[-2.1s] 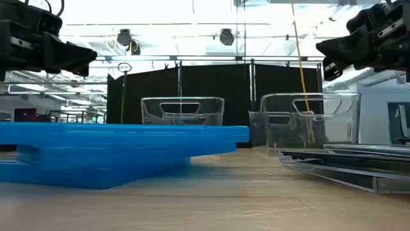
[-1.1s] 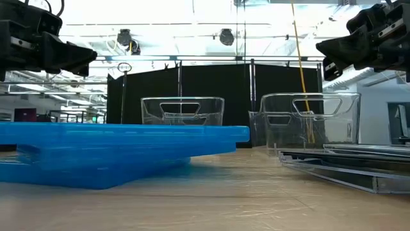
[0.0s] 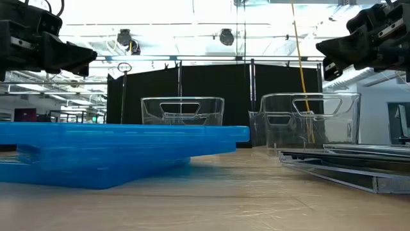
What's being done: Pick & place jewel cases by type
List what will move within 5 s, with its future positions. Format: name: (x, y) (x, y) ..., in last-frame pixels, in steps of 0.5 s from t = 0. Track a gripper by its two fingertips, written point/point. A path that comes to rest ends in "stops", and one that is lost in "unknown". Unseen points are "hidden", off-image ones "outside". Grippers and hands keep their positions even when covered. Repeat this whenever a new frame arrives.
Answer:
left gripper: (97, 55)/(94, 56) (97, 55)/(94, 56) (97, 55)/(94, 56) (97, 55)/(94, 56) (97, 53)/(94, 52) (97, 51)/(94, 48) (99, 52)/(95, 47) (105, 65)/(102, 62) (145, 65)/(143, 62) (186, 65)/(183, 62) (249, 60)/(246, 58)
right gripper: (316, 46)/(319, 48) (316, 46)/(319, 48) (316, 46)/(319, 48) (316, 46)/(319, 48) (317, 42)/(319, 44) (317, 38)/(319, 40) (316, 32)/(319, 34) (313, 20)/(316, 21) (324, 21)/(326, 22) (334, 22)/(336, 23) (340, 34)/(343, 35)

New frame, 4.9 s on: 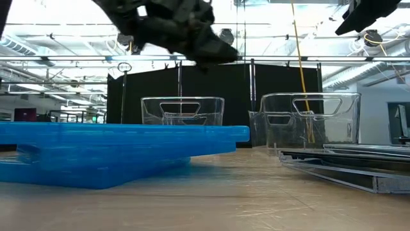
left gripper: (238, 56)/(235, 53) (293, 78)/(290, 74) (347, 39)/(348, 32) (384, 47)/(386, 41) (401, 49)/(403, 42) (391, 61)/(393, 55) (372, 80)/(375, 74) (366, 87)/(370, 81) (355, 94)/(359, 88) (369, 78)/(373, 71) (350, 100)/(354, 94)
right gripper: (336, 32)/(338, 33) (357, 42)/(361, 44) (381, 92)/(386, 91) outside outside outside outside outside outside outside outside

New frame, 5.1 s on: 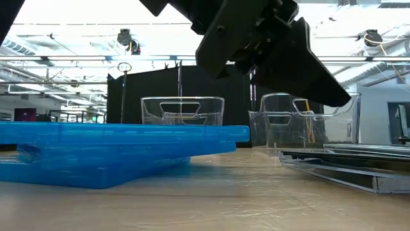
clear jewel case with black spine: (375, 150) (374, 150) (374, 150) (373, 151) (375, 151) (379, 151) (383, 150) (386, 149) (388, 144) (389, 131) (389, 118)
left gripper: (346, 104)/(350, 98) (339, 110)/(343, 104) (332, 116)/(337, 110) (334, 133)/(339, 129) (339, 146)/(344, 142) (340, 151)/(346, 146) (346, 151)/(353, 146) (354, 150)/(360, 144) (359, 149)/(365, 142) stops

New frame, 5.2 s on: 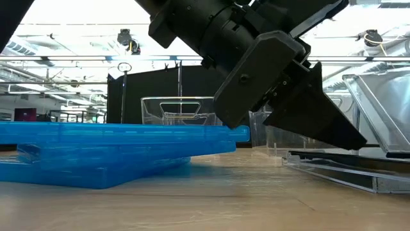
clear jewel case with black spine: (389, 113) (387, 96) (391, 35) (365, 42) (339, 49) (316, 56) (306, 67) (302, 83) (293, 105) (291, 113) (289, 122)
clear plastic bin: (307, 123) (307, 123) (307, 123) (307, 123) (307, 123) (307, 123) (307, 123) (307, 123) (307, 123) (302, 124) (297, 124)
left gripper: (360, 148)/(366, 142) (369, 141)/(374, 135) (363, 142)/(369, 137) (347, 125)/(353, 119) (330, 107)/(337, 101) (316, 93)/(323, 86) (313, 97)/(320, 90) (306, 105)/(312, 99) (303, 107)/(309, 101) (301, 109)/(307, 103) (299, 111)/(305, 105)
right gripper: outside outside outside outside outside (347, 52)/(345, 48) (333, 52)/(330, 48) (327, 64)/(324, 60) (311, 81)/(308, 77) (310, 93)/(306, 89) (308, 105)/(304, 102)

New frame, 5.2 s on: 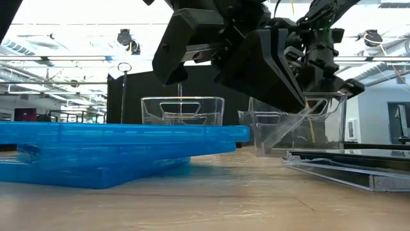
clear jewel case with black spine: (288, 125) (291, 145) (291, 149) stops
left gripper: (298, 112)/(304, 106) (299, 111)/(306, 104) (292, 98)/(299, 93) (239, 75)/(245, 71) (229, 70)/(235, 67) (213, 54)/(217, 51) (164, 67)/(168, 64) (138, 88)/(142, 83) (128, 82)/(133, 77) (115, 80)/(121, 74) (100, 81)/(106, 76)
right gripper: (307, 110)/(303, 107) (324, 93)/(310, 83) (325, 39)/(326, 35) (311, 32)/(316, 31) (302, 48)/(305, 48) (295, 44)/(303, 38) (274, 47)/(297, 16) (239, 42)/(273, 12) (244, 23)/(275, 4) (240, 30)/(270, 0) (238, 49)/(272, 0)

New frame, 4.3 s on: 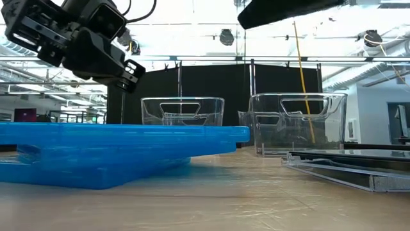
translucent blue case: (119, 134) (119, 134) (119, 134) (119, 134) (119, 134) (119, 134) (119, 134) (119, 134) (119, 132) (117, 119) (116, 100)
left gripper: (121, 79)/(126, 74) (106, 81)/(112, 75) (100, 84)/(106, 79) (103, 87)/(109, 82) (111, 90)/(117, 85) stops
right gripper: (240, 22)/(269, 0) (239, 42)/(271, 0) (276, 20)/(266, 0) (282, 26)/(243, 30) (261, 91)/(222, 61) (244, 162)/(214, 98) (217, 156)/(196, 94) (201, 151)/(187, 92) (201, 147)/(188, 94) (198, 128)/(194, 93) (199, 102)/(201, 82)

